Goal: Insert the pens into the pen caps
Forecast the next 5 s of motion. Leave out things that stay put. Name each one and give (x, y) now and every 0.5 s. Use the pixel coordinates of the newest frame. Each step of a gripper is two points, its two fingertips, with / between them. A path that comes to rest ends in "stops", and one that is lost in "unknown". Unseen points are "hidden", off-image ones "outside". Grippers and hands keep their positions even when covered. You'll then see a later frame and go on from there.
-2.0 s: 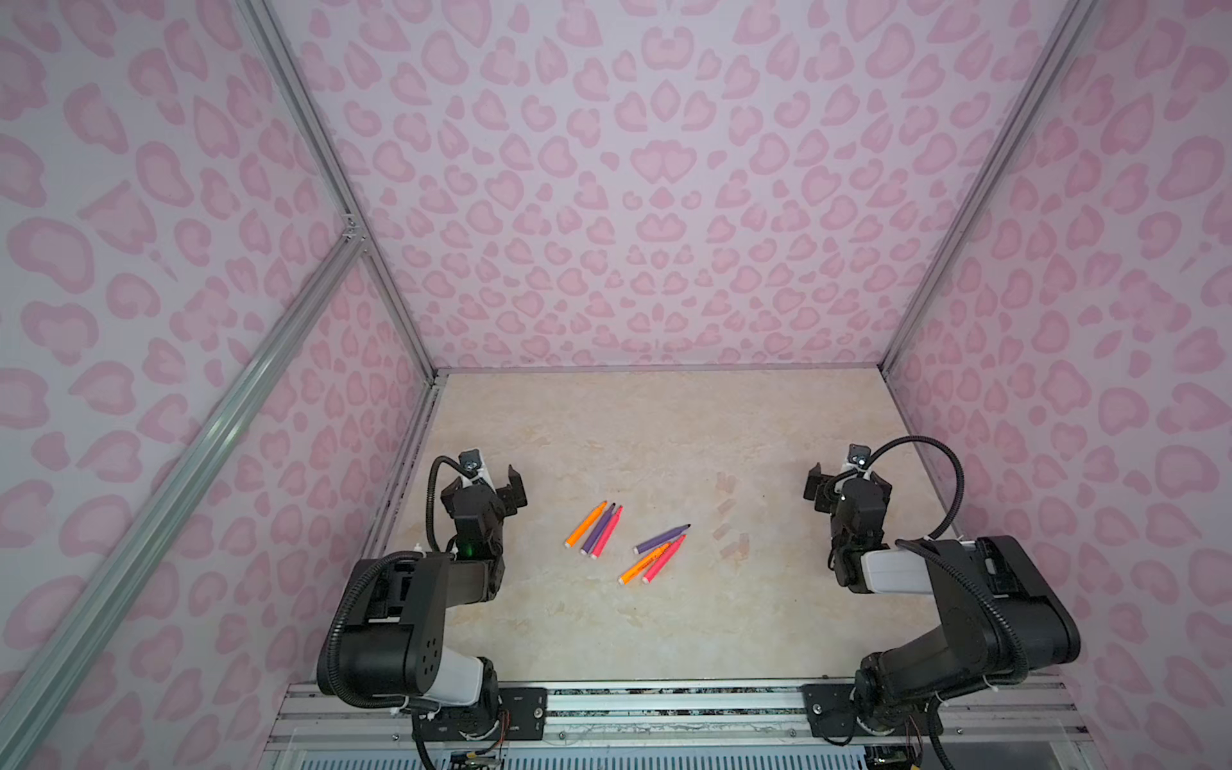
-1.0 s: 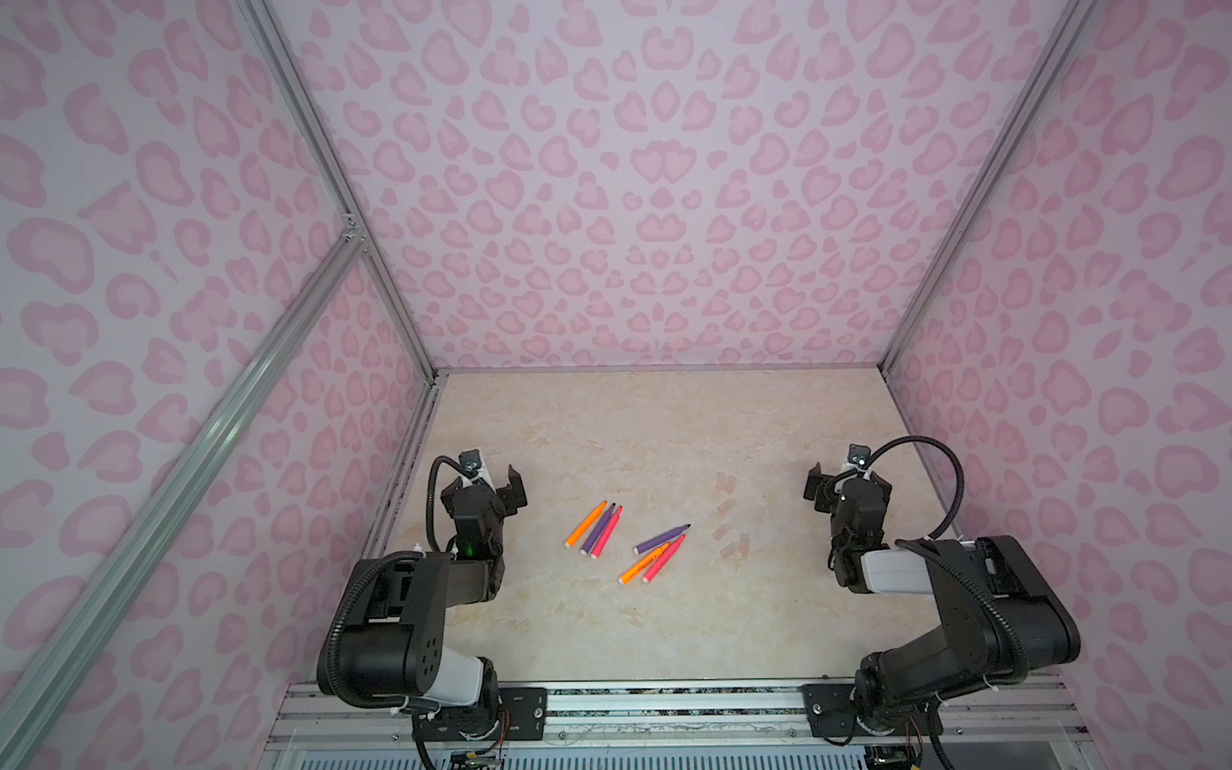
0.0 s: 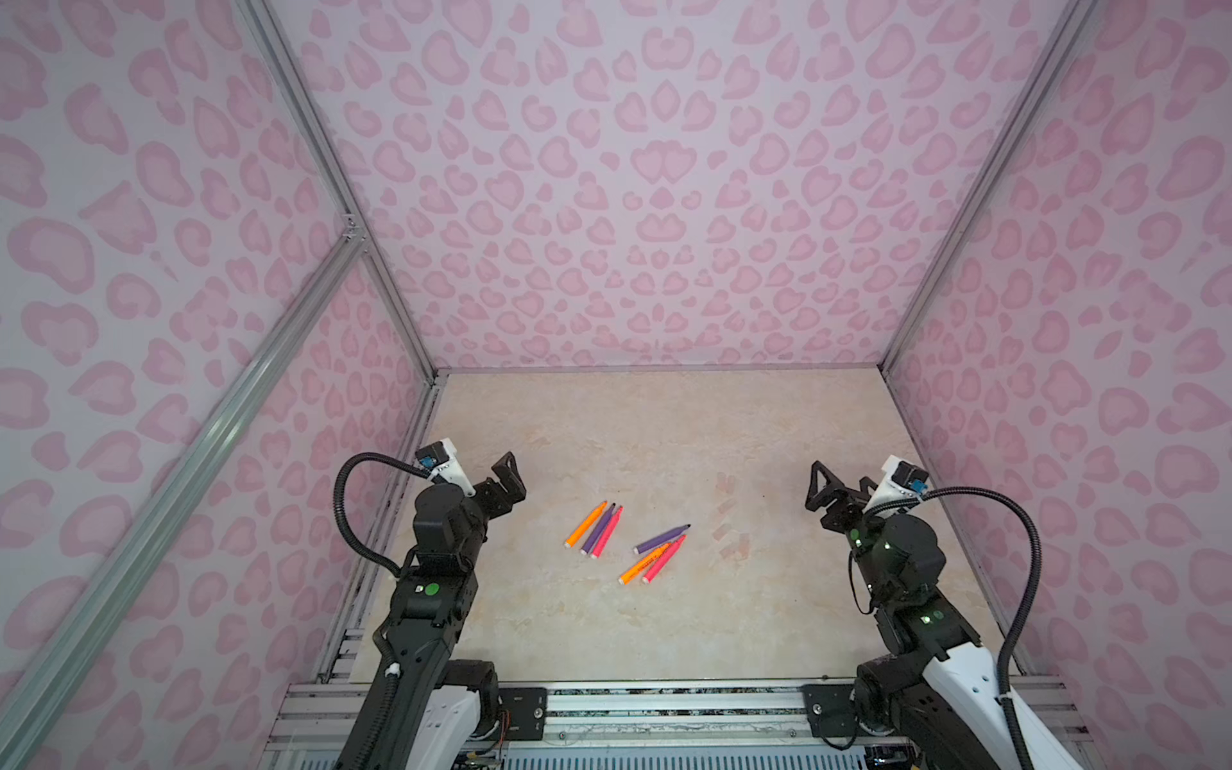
robot's left gripper: (466, 473)/(511, 456) (471, 498)/(512, 490) (580, 526)/(611, 532) (628, 585)/(656, 601) (640, 562)/(665, 576) (651, 566)/(671, 578) (653, 568)/(671, 578) (662, 564)/(668, 567) (661, 574)/(664, 576) (648, 589)/(652, 591) (646, 590)/(649, 592)
robot's right gripper: (815, 463)/(859, 478) (823, 467)/(861, 481) (814, 471)/(855, 490) (801, 477)/(844, 491) (805, 477)/(846, 491) (806, 479)/(847, 493) (807, 479)/(847, 493) (806, 479)/(847, 493) (753, 491)/(795, 496) (693, 578)/(724, 570) (658, 578)/(683, 574)

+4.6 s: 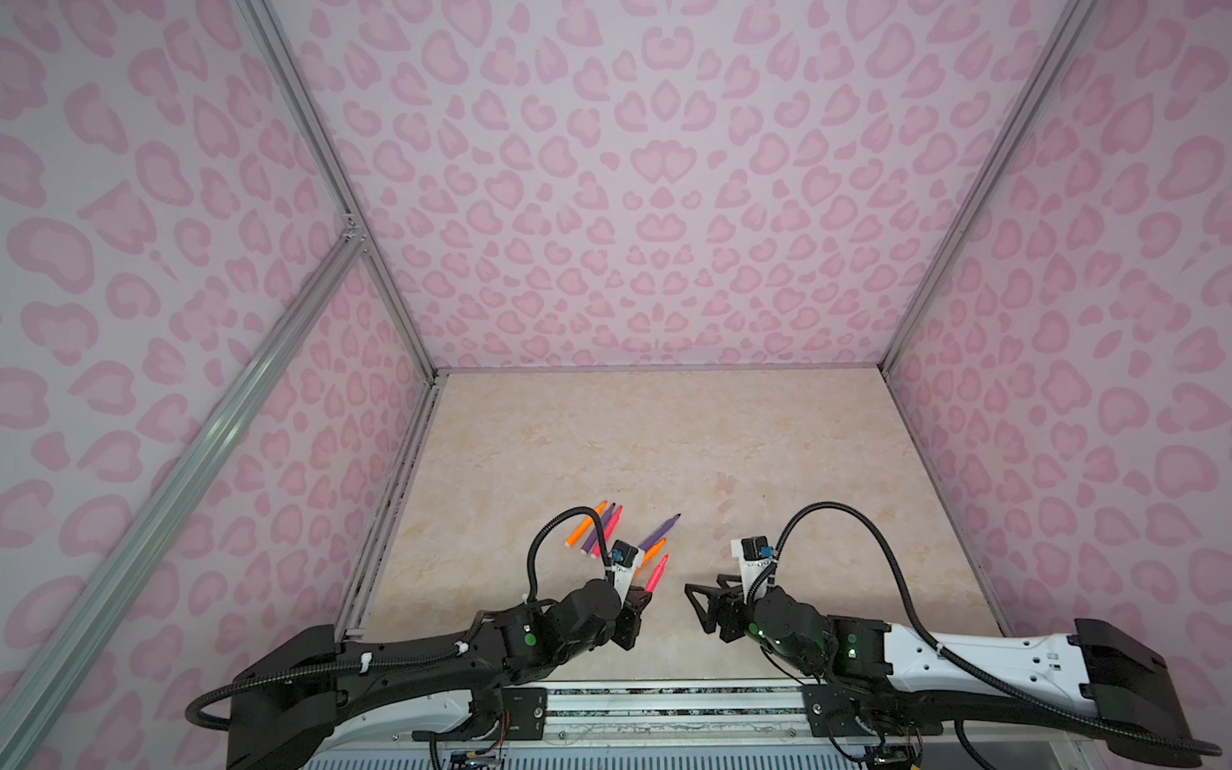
pink pen: (653, 581) (656, 576) (659, 571) (662, 570) (662, 568) (662, 566) (656, 544) (651, 518) (645, 496) stops
robot's left gripper: (645, 592)/(649, 595) (647, 589)/(651, 591) (655, 583)/(659, 585) (657, 582)/(662, 585) (654, 579)/(665, 586) (659, 579)/(662, 580) (636, 535)/(641, 537) (616, 489)/(622, 489) (650, 514)/(655, 516) (638, 513)/(643, 514) (630, 505)/(636, 506)
robot's right gripper: (686, 588)/(716, 579) (654, 574)/(678, 571) (650, 559)/(660, 561) (655, 561)/(658, 561) (654, 559)/(658, 560) (654, 556)/(658, 557) (670, 530)/(696, 539) (778, 486)/(805, 502) (729, 500)/(749, 506) stops

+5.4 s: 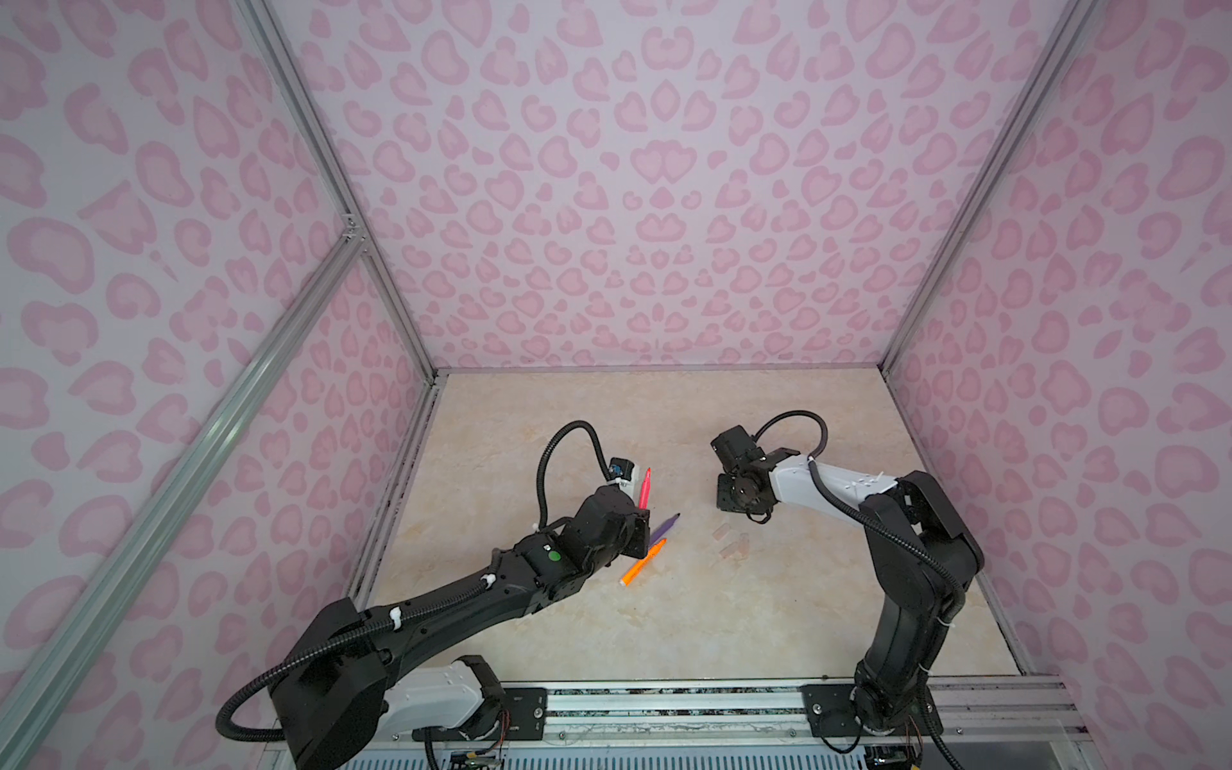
pink pen: (643, 495) (637, 493) (637, 493) (656, 504) (676, 516) (696, 527) (702, 528) (700, 526) (697, 527) (691, 532) (687, 533)
translucent pink pen cap: hidden hidden hidden hidden hidden (724, 489) (716, 486) (713, 484) (708, 489) (700, 495) (694, 495)
robot's left gripper: (642, 512)/(647, 513) (637, 509)/(642, 510) (637, 510)/(642, 511) (650, 517)/(655, 518) (672, 527)/(677, 529) (698, 545)/(703, 547) (701, 546)/(706, 548) (698, 543)/(703, 544) (697, 542)/(701, 543) stops
robot's right gripper: (727, 500)/(745, 501) (730, 501)/(742, 503) (732, 498)/(739, 499) (741, 501)/(746, 502) (739, 460)/(744, 462) (725, 484)/(729, 486) (717, 476)/(720, 478) (710, 478)/(713, 480) (706, 484)/(710, 485) (698, 492)/(702, 494) (693, 489)/(695, 490)

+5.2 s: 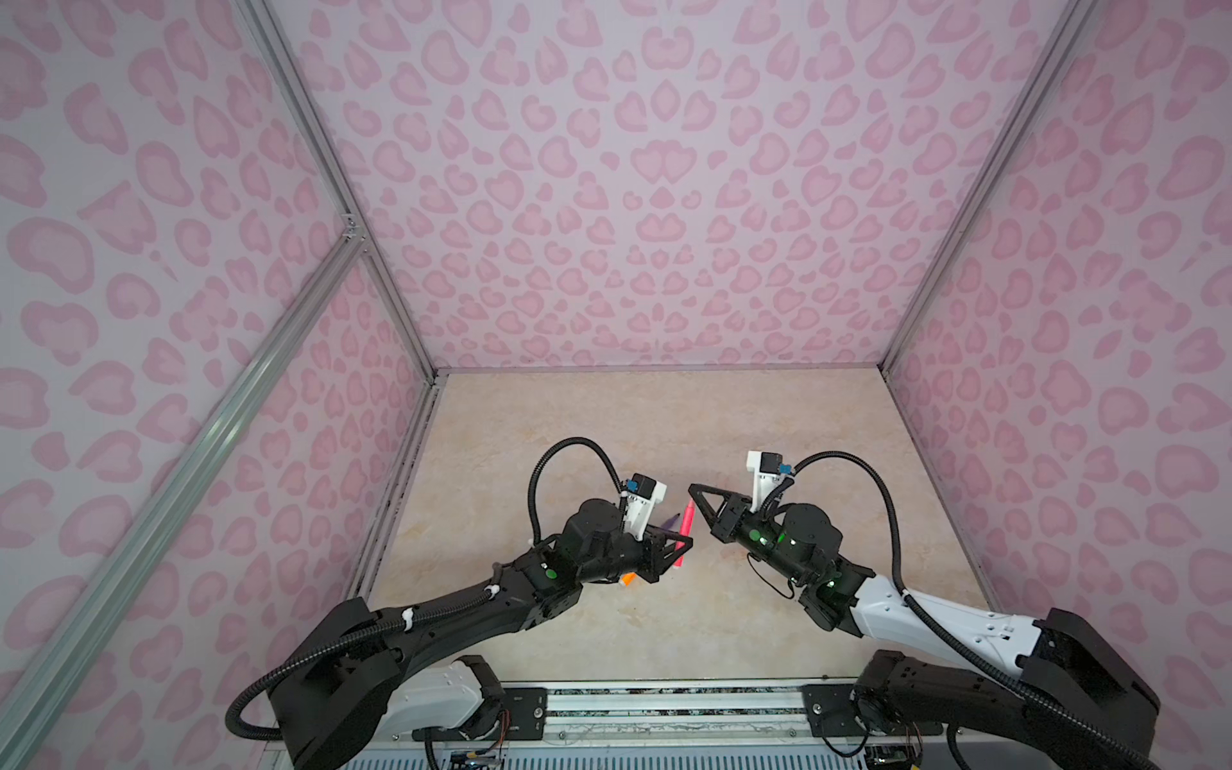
pink pen: (685, 533) (687, 533) (688, 533) (689, 533) (689, 533) (673, 537) (674, 553) (674, 548) (665, 551) (656, 556) (653, 555)
translucent pink pen cap: (691, 495) (693, 496) (695, 497) (697, 499) (697, 499) (682, 506) (681, 517) (681, 513) (675, 518) (667, 525) (663, 525)
robot's left gripper: (687, 540)/(691, 542) (687, 534)/(691, 536) (688, 531)/(693, 534) (687, 534)/(692, 537) (684, 533)/(690, 536) (673, 539)/(678, 542) (676, 557)/(681, 560) (672, 548)/(676, 551) (653, 545)/(658, 549) (647, 551)/(653, 555) (658, 559)/(663, 562)
robot's right gripper: (690, 488)/(692, 489) (688, 484)/(701, 484) (698, 472)/(715, 473) (689, 474)/(706, 475) (689, 476)/(692, 477) (673, 485)/(676, 485) (671, 500)/(675, 500) (674, 494)/(677, 494) (663, 500)/(667, 500) stops

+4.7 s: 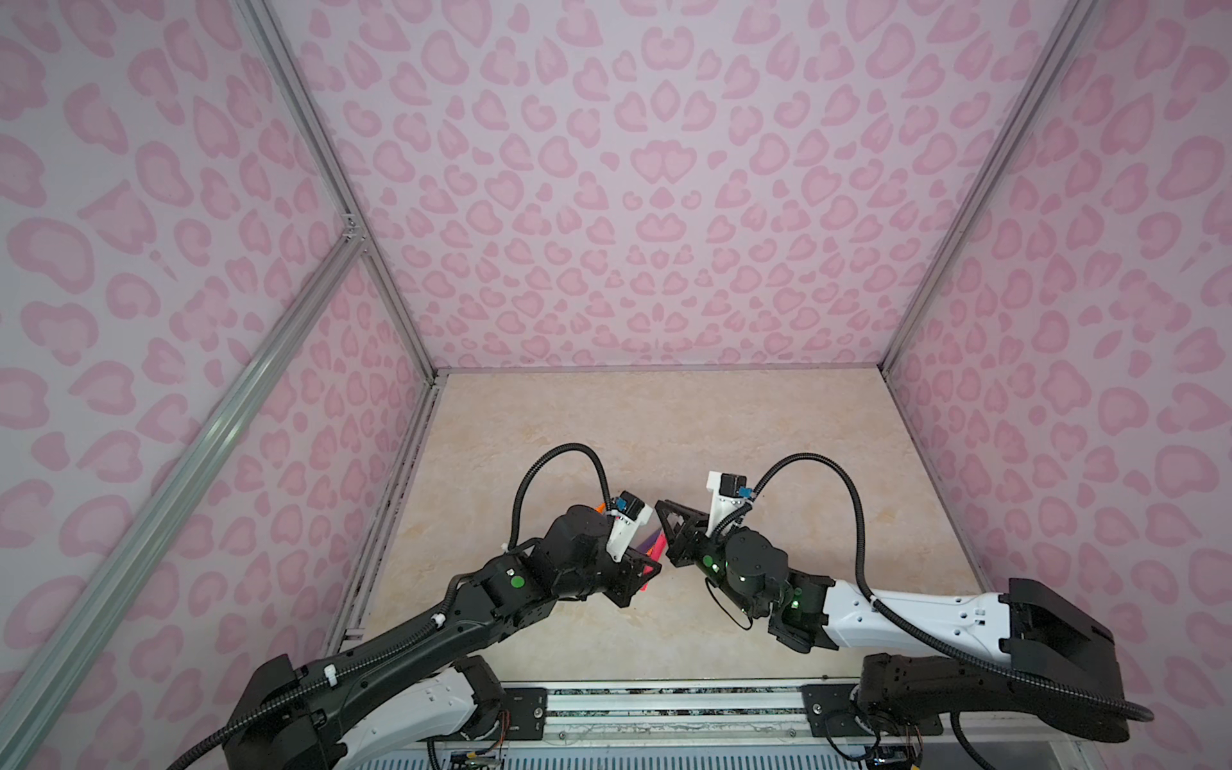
pink pen: (653, 558) (653, 553) (635, 513) hidden hidden (531, 518) hidden (531, 518) stops
translucent pink pen cap: (664, 527) (663, 523) (635, 486) hidden hidden hidden hidden (520, 499) stops
robot's left gripper: (652, 558)/(657, 561) (656, 552)/(661, 555) (641, 512)/(646, 513) (546, 505)/(551, 503) (534, 522)/(539, 519) (524, 528)/(545, 517) (555, 495)/(581, 490) (590, 512)/(617, 514) (628, 520)/(650, 526) (633, 531)/(655, 537) (636, 535)/(657, 542)
robot's right gripper: (657, 508)/(661, 508) (656, 500)/(660, 500) (650, 511)/(678, 508) (716, 455)/(750, 460) (736, 453)/(770, 462) (750, 448)/(789, 459) (759, 445)/(798, 456) (776, 454)/(813, 466) (776, 459)/(812, 471) (761, 458)/(798, 468) (757, 462)/(797, 472)

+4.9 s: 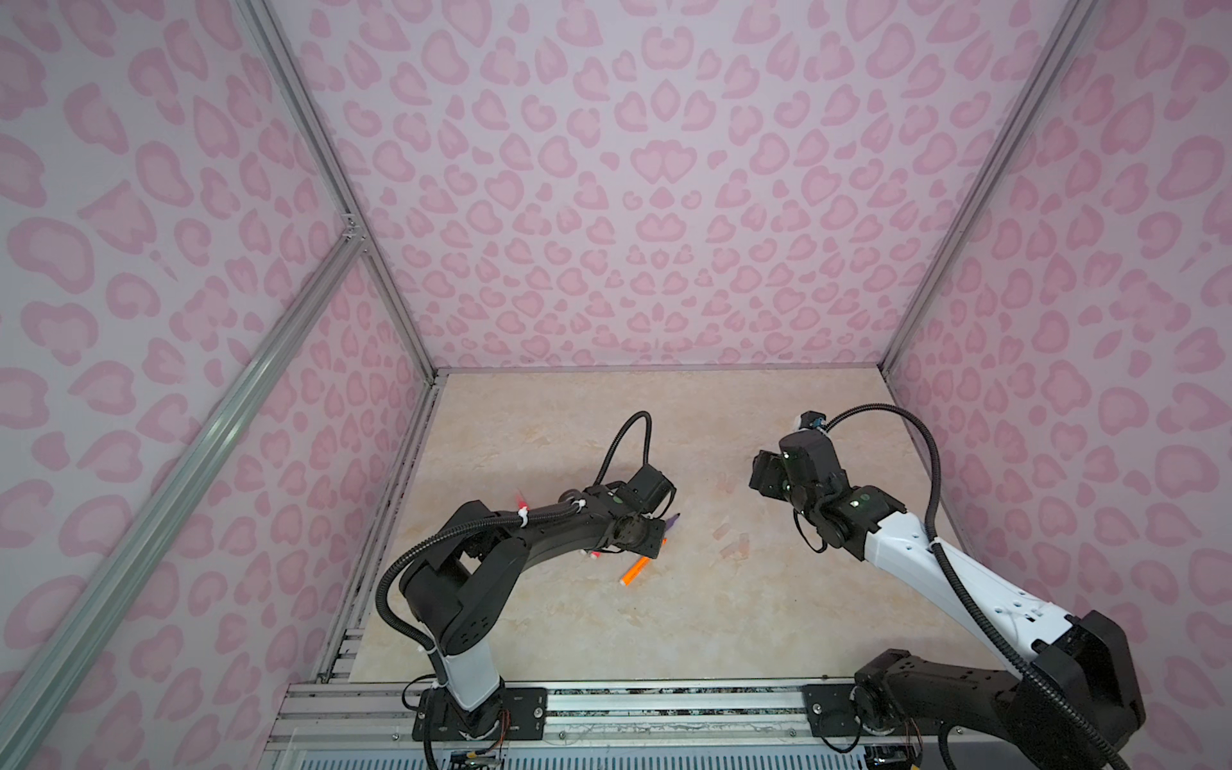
purple pen: (658, 533) (658, 533) (657, 535) (654, 537) hidden (674, 495) (681, 501) (688, 506) (689, 506) (683, 508) (630, 496)
robot's left gripper: (636, 535)/(657, 542) (638, 536)/(659, 544) (646, 533)/(657, 538) (648, 535)/(653, 536) (641, 519)/(646, 520) (665, 507)/(669, 509) (681, 510)/(685, 512) (686, 511)/(690, 513) (686, 512)/(694, 516) (685, 519)/(690, 521) (641, 496)/(646, 497)
robot's right gripper: (756, 460)/(795, 470) (771, 468)/(811, 481) (766, 462)/(805, 474) (757, 468)/(794, 481) (741, 468)/(775, 479) (710, 486)/(732, 491) (689, 483)/(707, 485) (678, 489)/(685, 489) (679, 492)/(683, 492) (672, 495)/(676, 496) (681, 480)/(707, 483)

